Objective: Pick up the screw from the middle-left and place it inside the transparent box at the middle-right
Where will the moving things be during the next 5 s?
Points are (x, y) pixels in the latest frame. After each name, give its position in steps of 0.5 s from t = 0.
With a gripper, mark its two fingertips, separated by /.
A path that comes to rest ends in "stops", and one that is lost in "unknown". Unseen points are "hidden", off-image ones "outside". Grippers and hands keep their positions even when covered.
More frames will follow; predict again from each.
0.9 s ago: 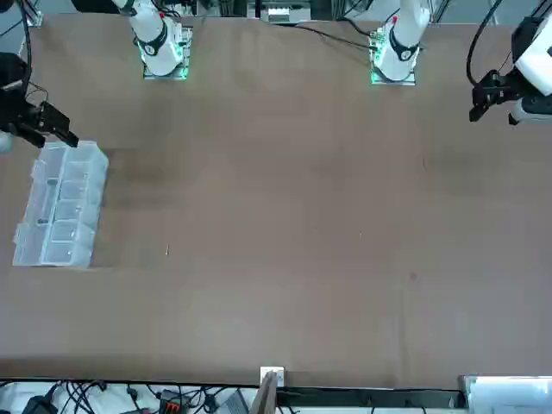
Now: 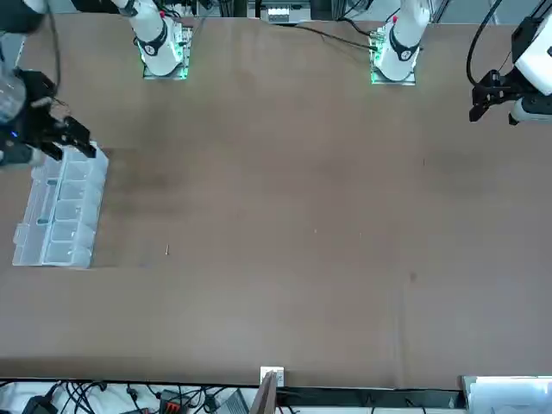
left gripper: (93, 156)/(60, 159) (124, 203)/(95, 205) (155, 249)/(130, 251) (162, 251)/(139, 252) (168, 253)/(147, 253) (174, 254)/(153, 254) (176, 254)/(155, 254) (177, 254)/(156, 254) (176, 254)/(157, 254) (175, 254)/(159, 254) (170, 253)/(166, 253)

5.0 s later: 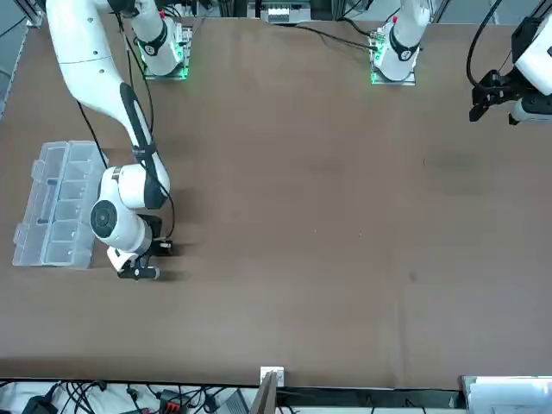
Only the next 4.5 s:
left gripper: (170, 253)/(166, 253) (169, 254)/(165, 254) (171, 254)/(166, 254) (135, 243)/(130, 243) (99, 231)/(94, 232) (70, 221)/(66, 221) (64, 212)/(60, 213) (66, 210)/(61, 211) (69, 211)/(49, 216) (53, 207)/(23, 218)

